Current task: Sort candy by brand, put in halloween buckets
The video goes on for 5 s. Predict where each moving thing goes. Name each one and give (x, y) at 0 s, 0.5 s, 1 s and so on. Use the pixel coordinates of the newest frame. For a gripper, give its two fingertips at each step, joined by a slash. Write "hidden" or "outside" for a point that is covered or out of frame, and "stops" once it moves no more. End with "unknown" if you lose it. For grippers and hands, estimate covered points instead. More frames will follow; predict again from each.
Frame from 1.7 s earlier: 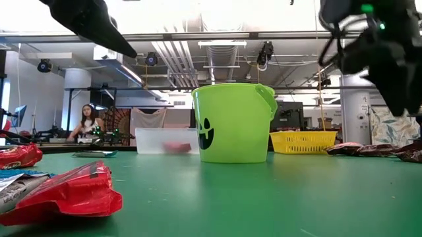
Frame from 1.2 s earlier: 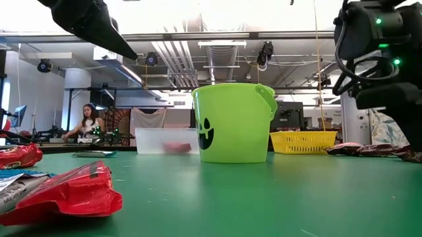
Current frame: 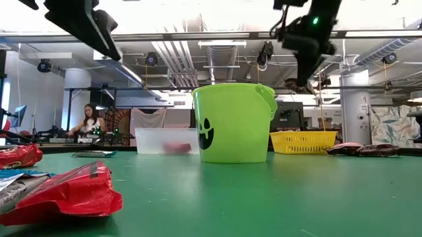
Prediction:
silver and blue candy bar: (95, 154) (95, 154) (95, 154) (95, 154) (95, 154) (95, 154) (126, 109) (158, 63) (189, 18) (198, 16) (206, 14)
robot's left gripper: (118, 60)/(108, 56) (106, 88)/(93, 90) (103, 101)/(89, 103) (104, 121)/(95, 124) (99, 149)/(90, 154) (104, 155)/(100, 157) (108, 147)/(108, 147) (151, 60)/(151, 60) (190, 4)/(190, 4) outside outside
robot's right gripper: (301, 84)/(301, 84) (302, 115)/(302, 115) (301, 116)/(301, 113) (284, 87)/(288, 86) (278, 83)/(282, 82) (278, 84)/(282, 83) (278, 83)/(281, 83) (237, 46)/(236, 51) outside outside outside

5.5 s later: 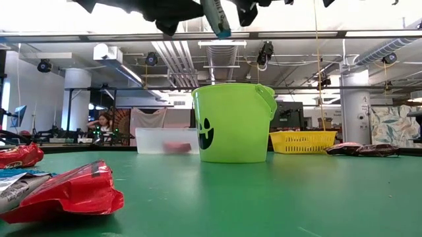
red candy packet: (18, 157) (18, 157) (18, 157) (18, 157) (14, 157) (24, 157) (40, 157) (40, 157) (40, 157) (59, 138) (129, 57)
robot's left gripper: (202, 10)/(201, 9) (177, 59)/(175, 55) (86, 90)/(84, 83) (42, 129)/(47, 129) (25, 154)/(28, 158) (33, 156)/(33, 156) (77, 97)/(77, 97) (67, 130)/(52, 130) (69, 156)/(58, 159) (80, 139)/(79, 139) (139, 55)/(139, 55)
robot's right gripper: outside (232, 51)/(232, 53) (230, 58)/(231, 61) (229, 56)/(230, 60) (228, 53)/(229, 58) stops

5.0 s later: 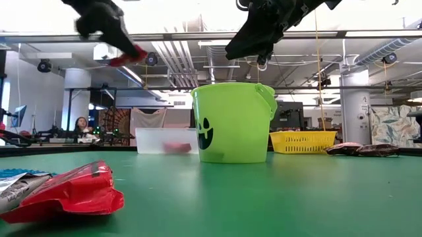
red candy packet: (129, 57) (159, 95) (164, 127) (162, 135) (160, 143) (158, 147) stops
silver and blue candy bar: hidden hidden hidden hidden hidden hidden hidden hidden hidden (272, 59) (235, 61)
robot's left gripper: (139, 55)/(139, 55) (167, 95)/(167, 95) (169, 115)/(171, 115) (173, 73)/(175, 70) (144, 7)/outside outside outside outside stops
robot's right gripper: (228, 51)/(228, 57) (229, 52)/(229, 58) (231, 55)/(231, 61) (258, 42)/(256, 50) (334, 27)/(317, 43) outside outside outside outside (311, 85)/(311, 85) (231, 49)/(231, 49)

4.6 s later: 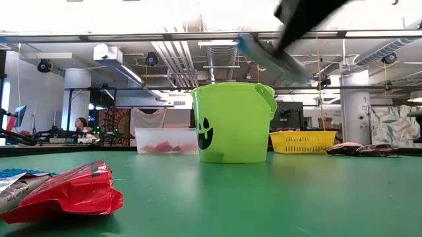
silver and blue candy bar: (272, 59) (226, 61) hidden hidden hidden hidden hidden hidden hidden hidden hidden
brown candy packet: hidden hidden hidden hidden hidden hidden hidden (350, 70) (299, 93) (302, 121) hidden
robot's left gripper: outside outside outside outside (118, 1)/outside (120, 2)/outside (122, 2)/outside outside outside outside outside
robot's right gripper: (278, 57)/(278, 57) (230, 57)/(230, 58) (234, 69)/(236, 72) (303, 63)/(305, 69) outside/(421, 87) outside outside (354, 74)/(353, 77) (299, 95)/(302, 95) (305, 131)/(308, 129) (302, 120)/(308, 117)

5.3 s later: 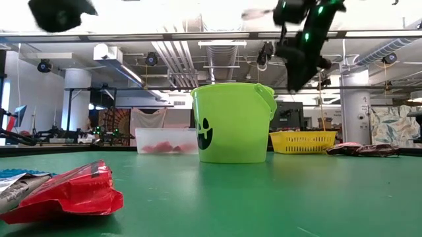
red candy packet: hidden hidden hidden hidden hidden (17, 107) (127, 43) (167, 95) (166, 121) (166, 147) (166, 147)
robot's left gripper: (98, 13)/outside outside outside outside outside (6, 110)/(6, 110) (132, 45)/(132, 45) (169, 95)/(169, 95) (167, 126)/(168, 126) (165, 113)/(169, 114) (163, 55)/(164, 52)
robot's right gripper: (290, 91)/(296, 91) (274, 72)/(279, 75) (272, 73)/(277, 75) (272, 73)/(277, 75) (273, 73)/(277, 75) (274, 73)/(278, 76) (274, 74)/(278, 76) (273, 73)/(277, 75) (273, 73)/(278, 76) (299, 61)/(302, 70) outside

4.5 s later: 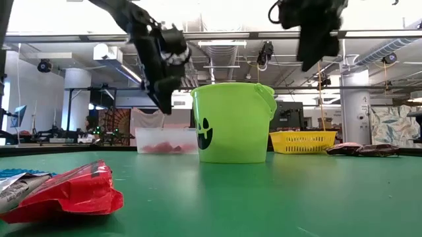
robot's left gripper: (165, 113)/(169, 114) (163, 55)/(164, 52) (149, 1)/outside (157, 5)/outside (160, 3)/outside (160, 3)/outside (160, 3)/outside outside (121, 14)/outside (132, 69)/(121, 61) (123, 134)/(94, 127)
robot's right gripper: (299, 61)/(302, 70) outside outside outside outside outside outside (246, 23)/(246, 24) (219, 54)/(222, 56) (218, 55)/(224, 58) (220, 58)/(225, 62)

